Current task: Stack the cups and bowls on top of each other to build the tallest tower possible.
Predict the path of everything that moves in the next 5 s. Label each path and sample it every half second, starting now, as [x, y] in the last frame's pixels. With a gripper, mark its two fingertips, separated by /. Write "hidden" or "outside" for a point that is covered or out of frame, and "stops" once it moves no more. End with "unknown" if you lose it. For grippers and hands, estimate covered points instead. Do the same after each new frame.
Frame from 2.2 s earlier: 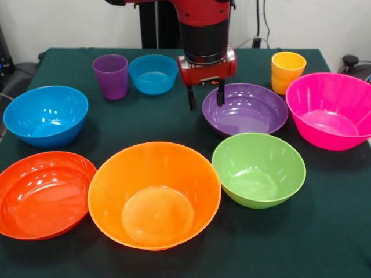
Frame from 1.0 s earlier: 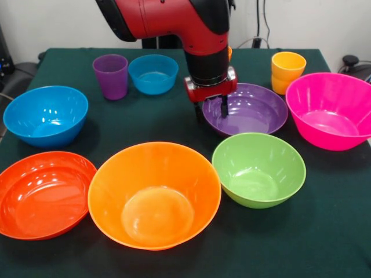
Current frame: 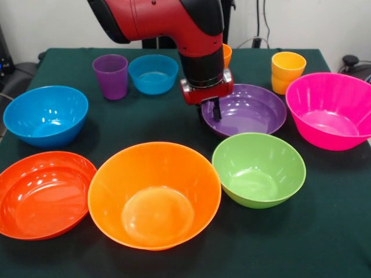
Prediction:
shallow purple bowl: [243, 112] [244, 112] [245, 112] [241, 111] [221, 105] [206, 105] [200, 108] [197, 111] [194, 115] [192, 117] [189, 118]
gripper: [217, 121]/[210, 122] [216, 122]/[210, 124] [216, 123]/[212, 124] [215, 122]/[210, 124] [192, 110]/[192, 110] [172, 104]/[172, 104] [167, 110]/[167, 110] [167, 114]/[167, 114] [163, 120]/[163, 120] [159, 125]/[159, 125] [161, 126]/[161, 126]

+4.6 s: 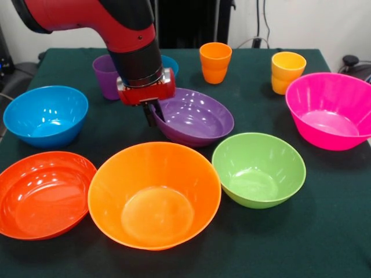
shallow purple bowl: [192, 118] [188, 118] [176, 112] [167, 109] [163, 109] [161, 109] [162, 109] [163, 109] [152, 123] [149, 123] [148, 123]
gripper: [160, 126]/[160, 126] [158, 125]/[158, 125] [142, 115]/[142, 115] [130, 111]/[130, 111] [129, 112]/[129, 112] [126, 112]/[126, 112] [127, 113]/[127, 113] [128, 113]/[128, 113] [133, 112]/[112, 115] stops

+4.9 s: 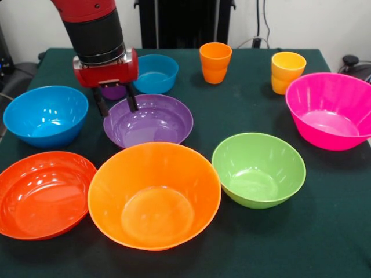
gripper: [133, 112]/[112, 115] [127, 106]/[105, 109] [137, 85]/[114, 88] [168, 72]/[144, 76] [214, 69]/[191, 74] [237, 69]/[215, 75] [239, 74]/[219, 80] [246, 78]/[225, 84] [257, 68]/[235, 74] [287, 51]/[263, 57] [311, 39]/[287, 45]

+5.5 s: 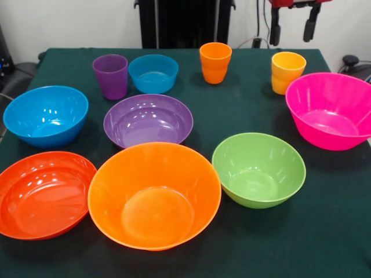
gripper: [309, 40]/[285, 44] [288, 44]/[264, 45] [278, 44]/[254, 43] [286, 41]/[262, 40] [295, 44]/[272, 42] [292, 73]/[269, 70] [279, 96]/[257, 93] [278, 96]/[256, 93] [294, 79]/[270, 77] [300, 75]/[274, 72] [291, 89]/[267, 86]

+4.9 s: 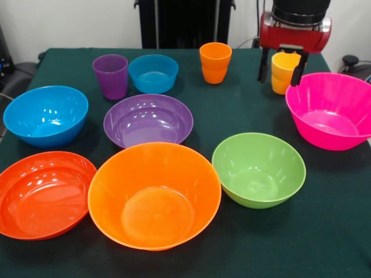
large pink bowl: [334, 111] [334, 111] [334, 111] [334, 111] [334, 110] [332, 107] [330, 104] [335, 108] [343, 114] [345, 115] [339, 117]
gripper: [293, 85]/[269, 82] [289, 93]/[267, 90] [298, 95]/[276, 93] [304, 100]/[282, 97] [303, 110]/[281, 107] [299, 126]/[278, 124] [299, 134]/[278, 132] [293, 133]/[286, 132] [295, 136]/[291, 135] stops

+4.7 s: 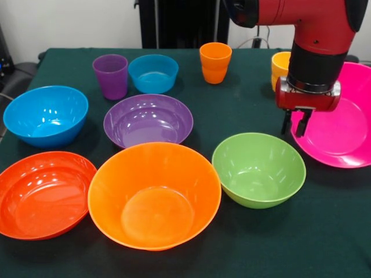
large pink bowl: [346, 115] [334, 118] [306, 112] [299, 103] [299, 101] [300, 103] [299, 101] [289, 95] [282, 95] stops
gripper: [297, 137]/[292, 137] [297, 132]/[294, 132] [279, 98]/[279, 98] [266, 76]/[266, 76] [268, 75]/[268, 75] [273, 75]/[273, 75] [272, 73]/[272, 73] [262, 69]/[262, 69] [254, 68]/[254, 68] [257, 71]/[257, 71] [253, 72]/[253, 72]

